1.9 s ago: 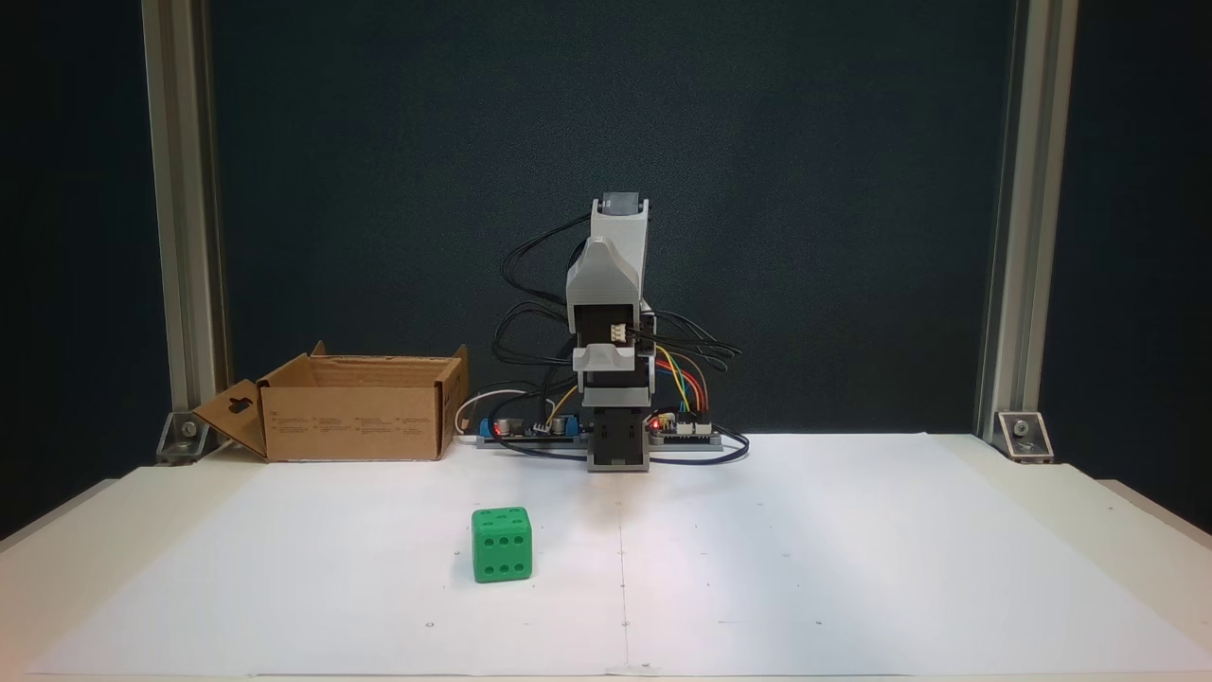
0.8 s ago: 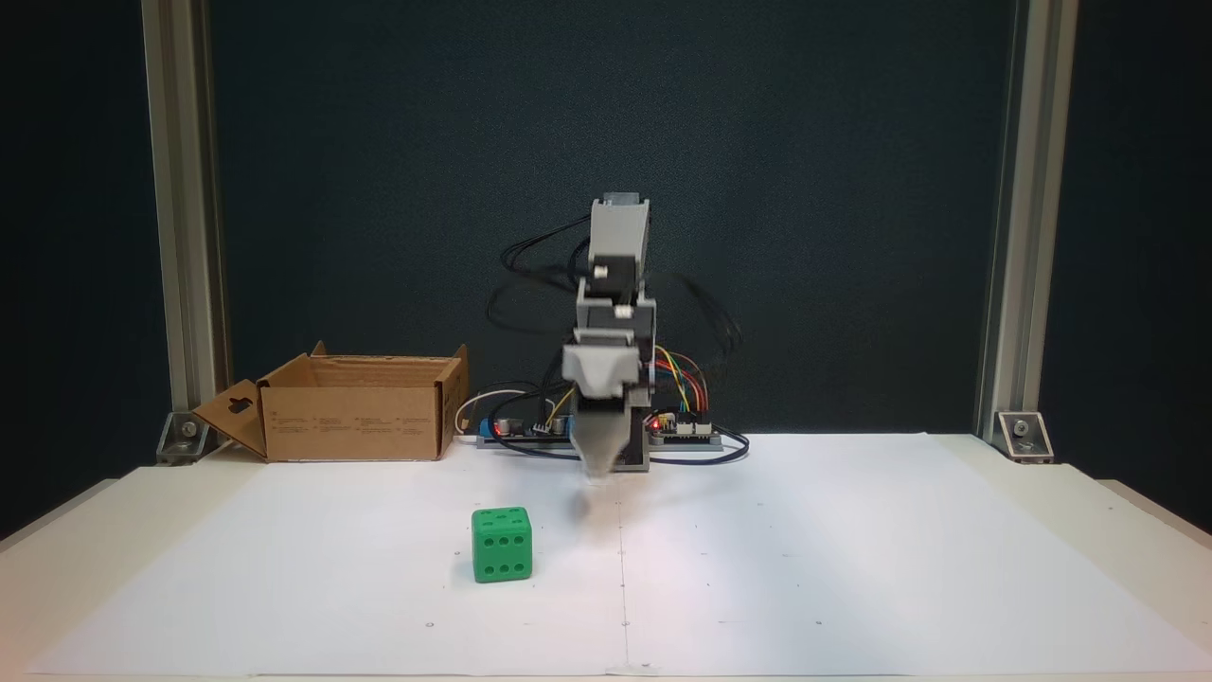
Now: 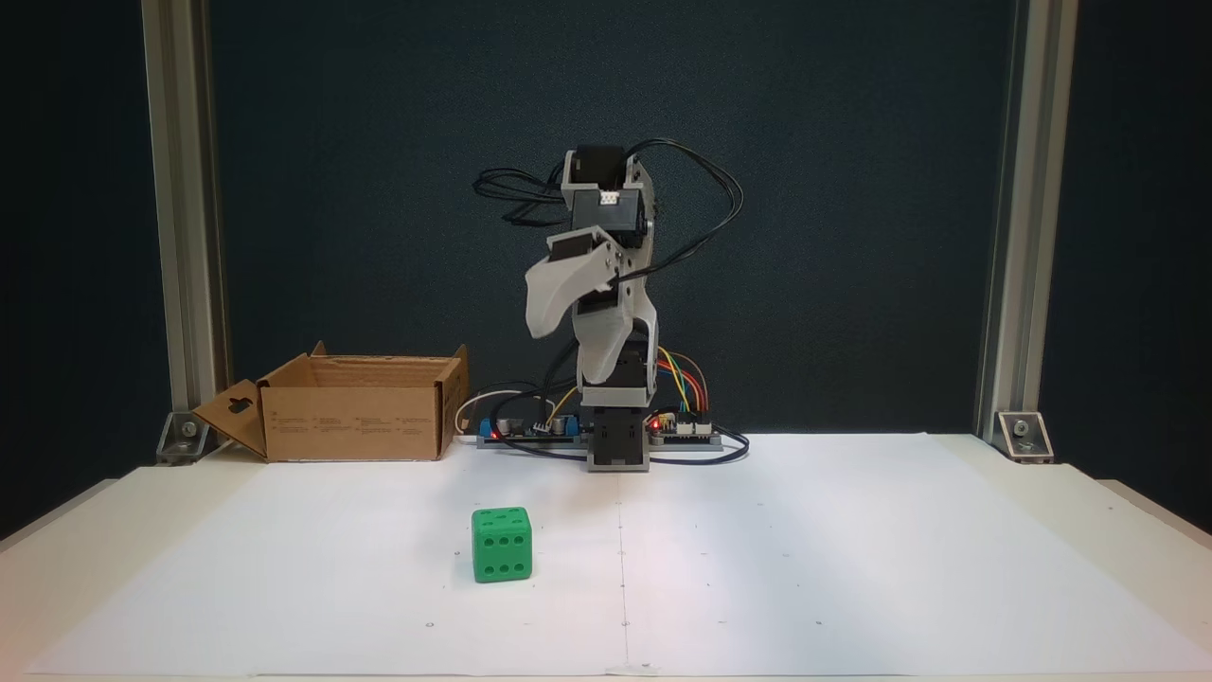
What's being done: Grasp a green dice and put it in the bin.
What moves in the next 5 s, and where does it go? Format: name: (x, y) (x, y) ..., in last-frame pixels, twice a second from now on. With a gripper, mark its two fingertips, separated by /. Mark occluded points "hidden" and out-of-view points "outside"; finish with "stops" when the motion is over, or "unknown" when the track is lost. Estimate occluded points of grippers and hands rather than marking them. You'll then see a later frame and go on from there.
gripper: (609, 297)/(588, 344) (562, 303)/(552, 341) (528, 345)/(545, 373) (481, 392)/(538, 409) (475, 358)/(539, 385) (465, 338)/(534, 366) (433, 429)/(509, 435) (429, 485)/(506, 479) (426, 502)/(504, 493) (436, 539)/(511, 523) (422, 553)/(500, 544)

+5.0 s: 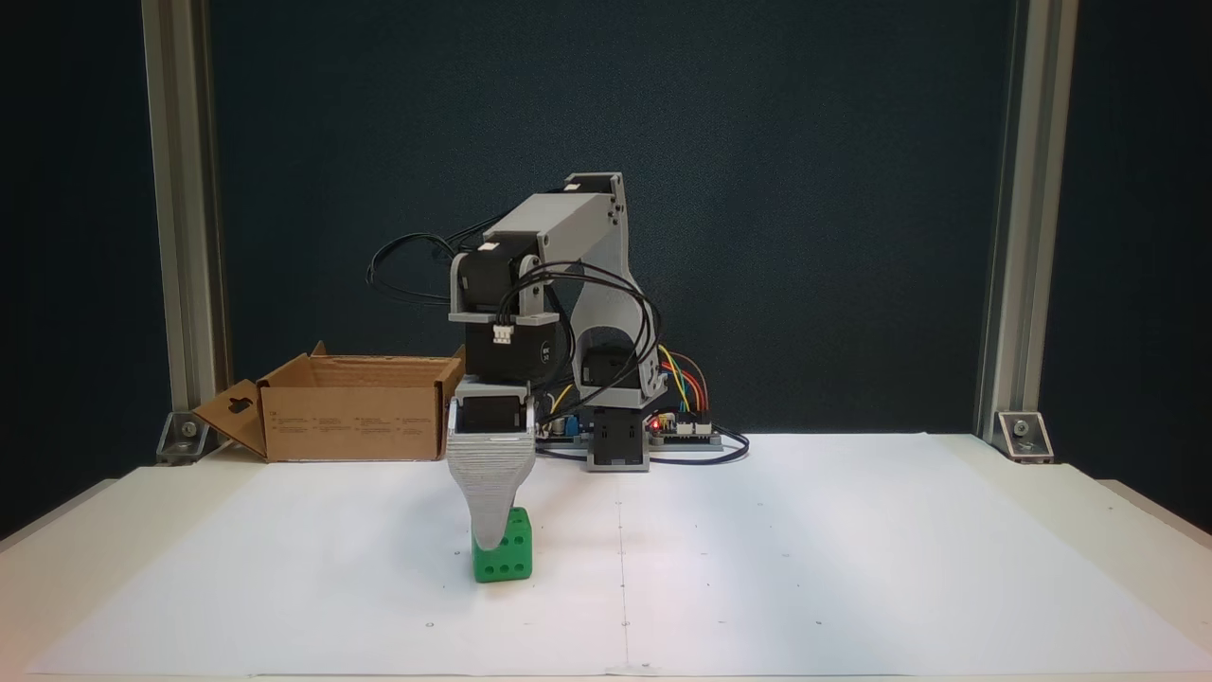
green dice: (502, 544) (502, 544) (502, 519) (501, 456) (500, 393) (449, 337) (364, 286) (396, 330) (394, 379) (366, 377) hidden
gripper: (422, 553)/(500, 544) (434, 579)/(508, 566) (453, 592)/(500, 585) (450, 577)/(487, 575) (454, 402)/(488, 412) (399, 339)/(436, 353) (286, 277)/(314, 294) (354, 357)/(373, 364) (336, 390)/(354, 400) (309, 379)/(326, 393) (298, 364)/(328, 390)

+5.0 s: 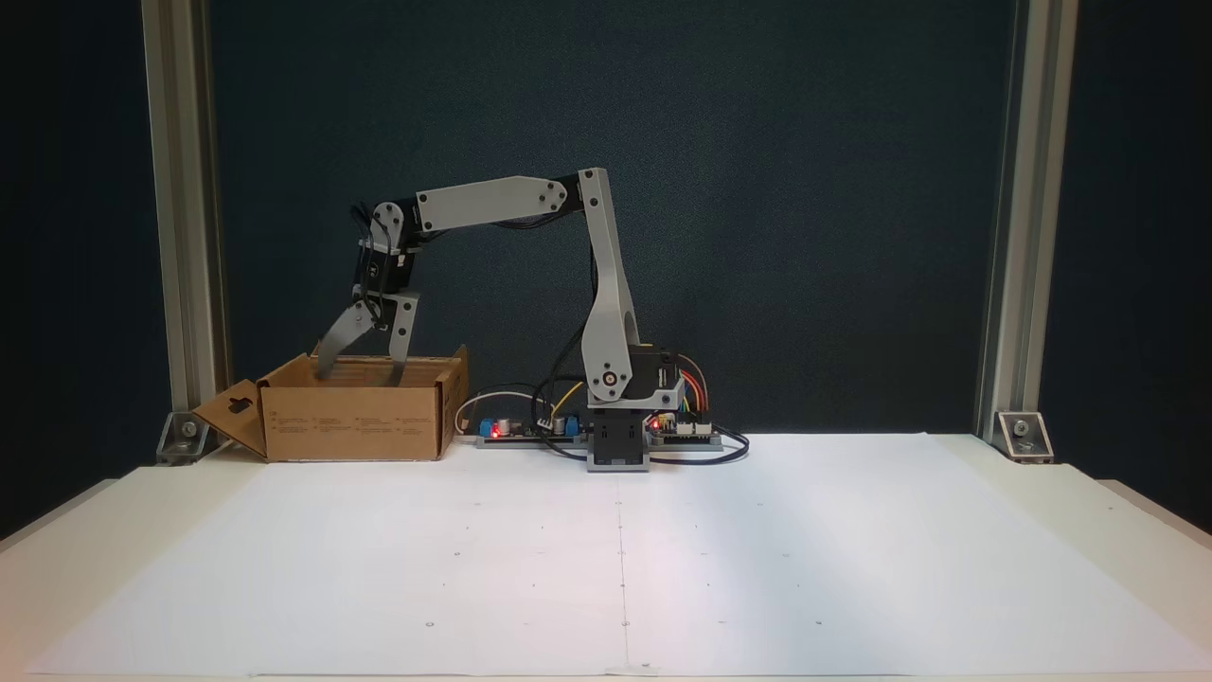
gripper: (298, 364)/(328, 390) (249, 262)/(283, 302) (248, 145)/(295, 215) (501, 62)/(522, 159) (580, 239)/(592, 316) (616, 239)/(622, 327) (616, 185)/(622, 278) (616, 260)/(622, 348) (616, 202)/(622, 286) (616, 197)/(623, 279) (621, 219)/(628, 302)

